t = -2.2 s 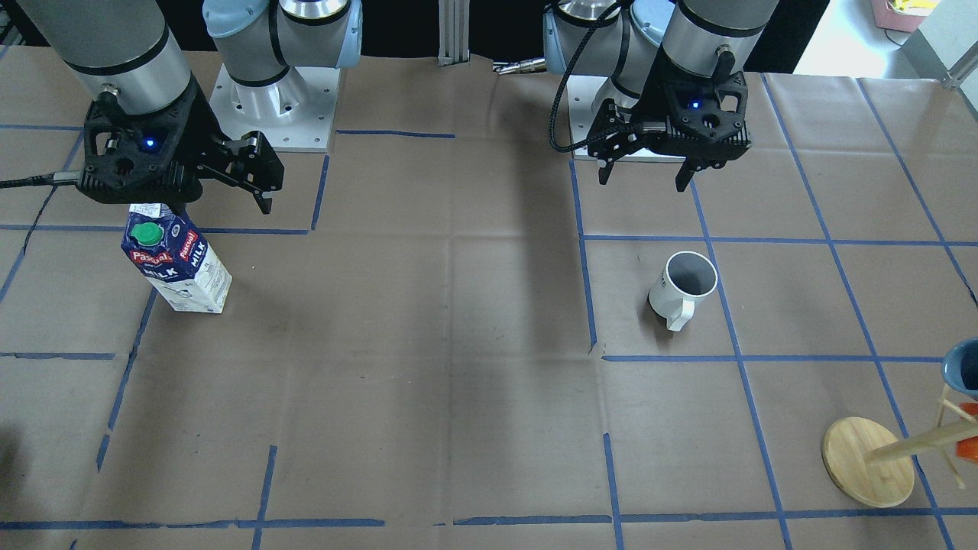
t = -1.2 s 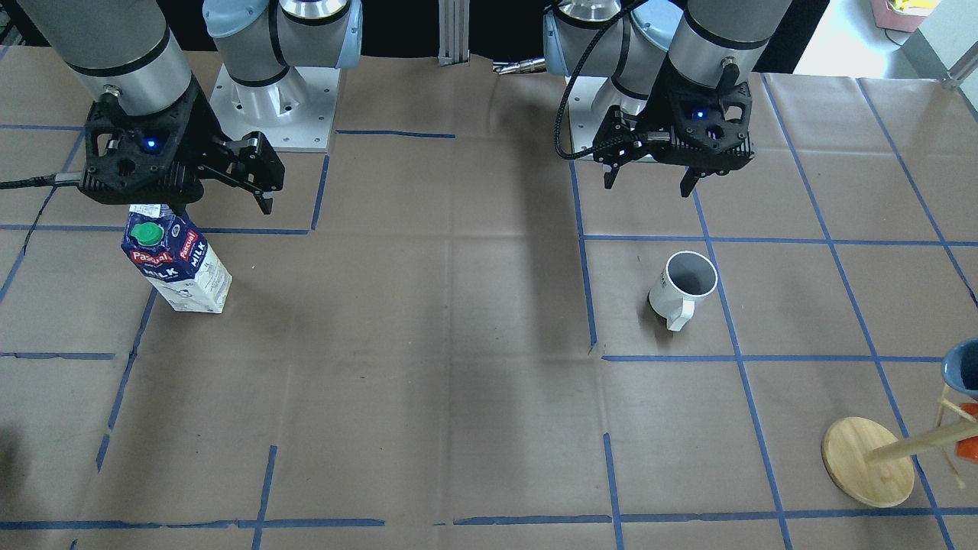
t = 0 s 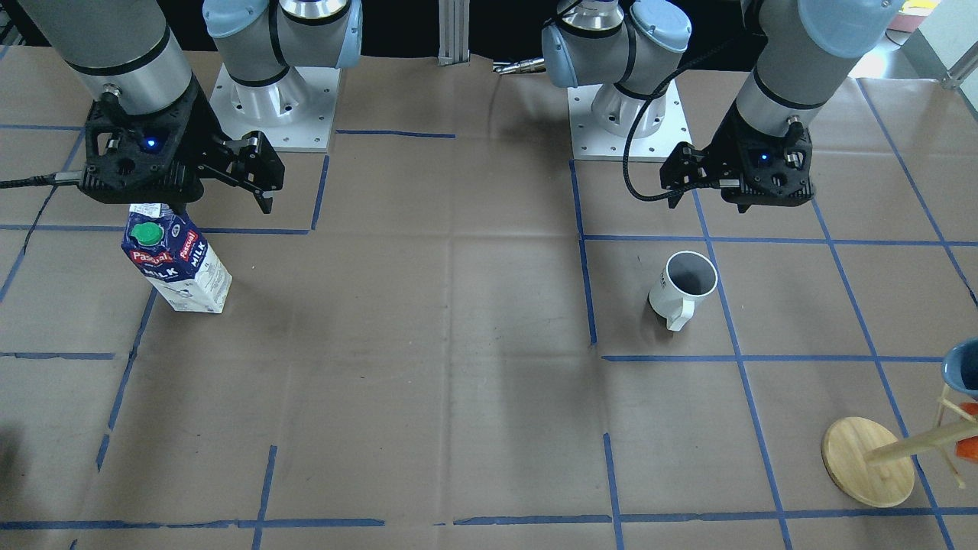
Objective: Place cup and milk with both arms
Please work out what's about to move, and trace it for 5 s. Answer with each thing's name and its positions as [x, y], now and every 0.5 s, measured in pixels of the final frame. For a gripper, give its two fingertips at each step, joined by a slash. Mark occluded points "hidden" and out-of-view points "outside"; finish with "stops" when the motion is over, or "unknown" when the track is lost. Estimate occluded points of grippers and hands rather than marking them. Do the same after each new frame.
white mug: [683, 289] [683, 289] [683, 289] [682, 289] [682, 289] [679, 296] [673, 316] [627, 353] [556, 400] [500, 437] [484, 446]
robot's left gripper: [736, 209]/[673, 205] [748, 236]/[690, 233] [754, 271]/[699, 265] [750, 282]/[699, 277] [735, 282]/[693, 278] [710, 286]/[705, 285] [712, 301]/[710, 301] [655, 348]/[652, 348] [575, 405]/[573, 404] [529, 443]/[527, 442] [511, 451]/[508, 450]

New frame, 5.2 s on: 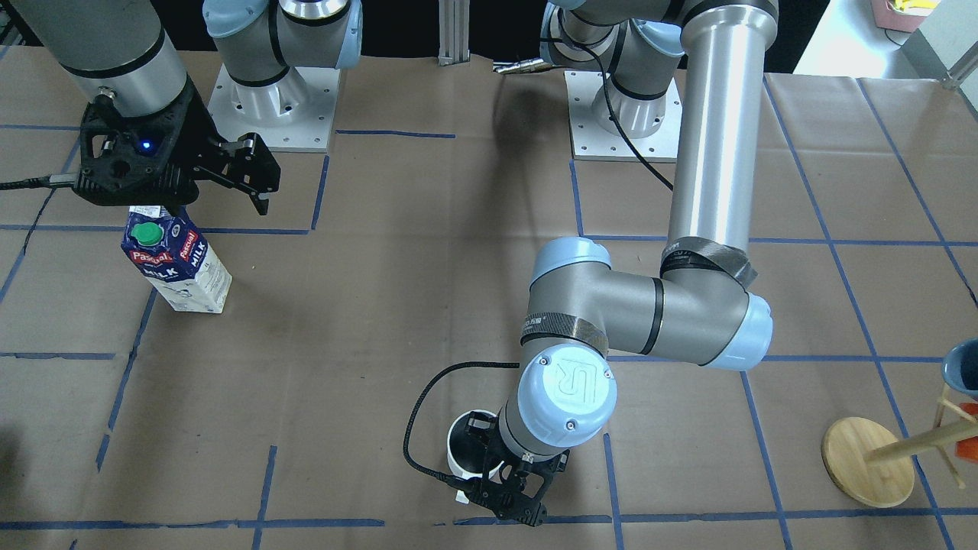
blue and white milk carton with green cap: [177, 261] [177, 261] [177, 261] [177, 261] [177, 261] [177, 261] [176, 262] [174, 264] [173, 266] [177, 288] [181, 315]
robot's left gripper: [509, 451]/[506, 450] [533, 452]/[487, 433] [614, 352]/[542, 331] [698, 190]/[623, 176] [707, 130]/[637, 120] [716, 126]/[645, 117] [719, 125]/[648, 116] [721, 126]/[650, 117] [725, 138]/[653, 130] [721, 144]/[650, 136] [720, 144]/[649, 136]
robot's right gripper: [262, 210]/[183, 210] [254, 211]/[174, 212] [211, 211]/[130, 215] [170, 198]/[93, 203] [154, 208]/[82, 214] [180, 237]/[114, 239] [197, 235]/[135, 235] [190, 235]/[132, 233] [176, 239]/[137, 237] [147, 242]/[105, 240] [151, 263]/[103, 263]

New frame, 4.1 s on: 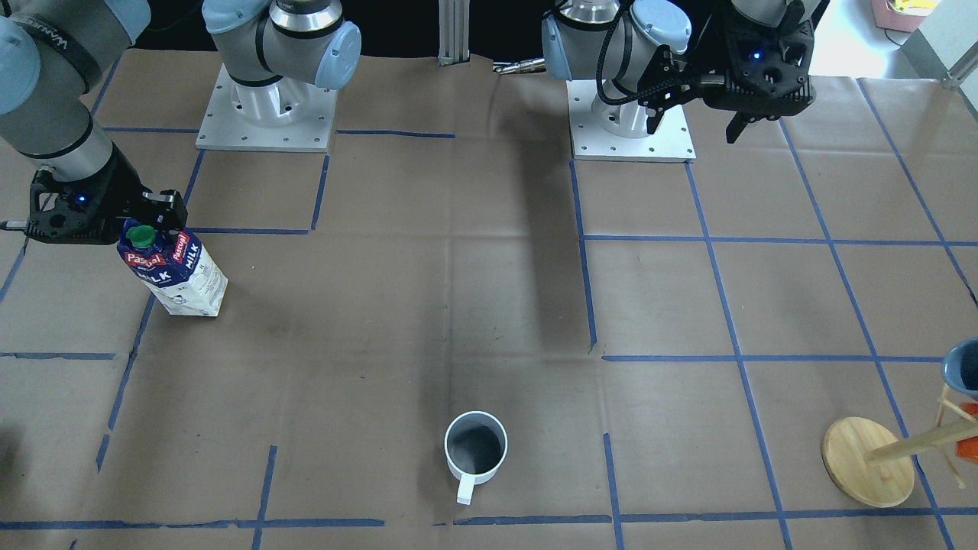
blue and white milk carton with green cap: [173, 266] [177, 292] [182, 318] [225, 354] [329, 405] [361, 412] [388, 417] [407, 420] stops
robot's right gripper: [174, 239]/[135, 238] [141, 243]/[98, 241] [156, 268]/[108, 270] [222, 326]/[172, 332] [337, 376]/[291, 382] [410, 382]/[365, 387] [417, 402]/[371, 405] [419, 403]/[374, 405] [425, 408]/[372, 410] [413, 373]/[336, 378] [322, 287]/[238, 295]

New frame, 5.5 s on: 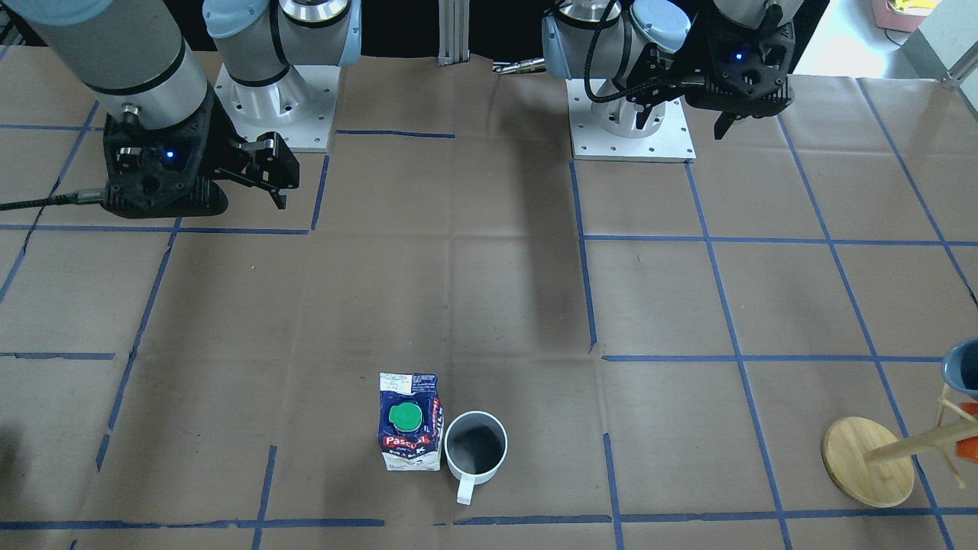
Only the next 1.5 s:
robot's right gripper: [281, 205]/[200, 208] [288, 190]/[213, 189] [275, 188]/[198, 186] [273, 187]/[196, 184]

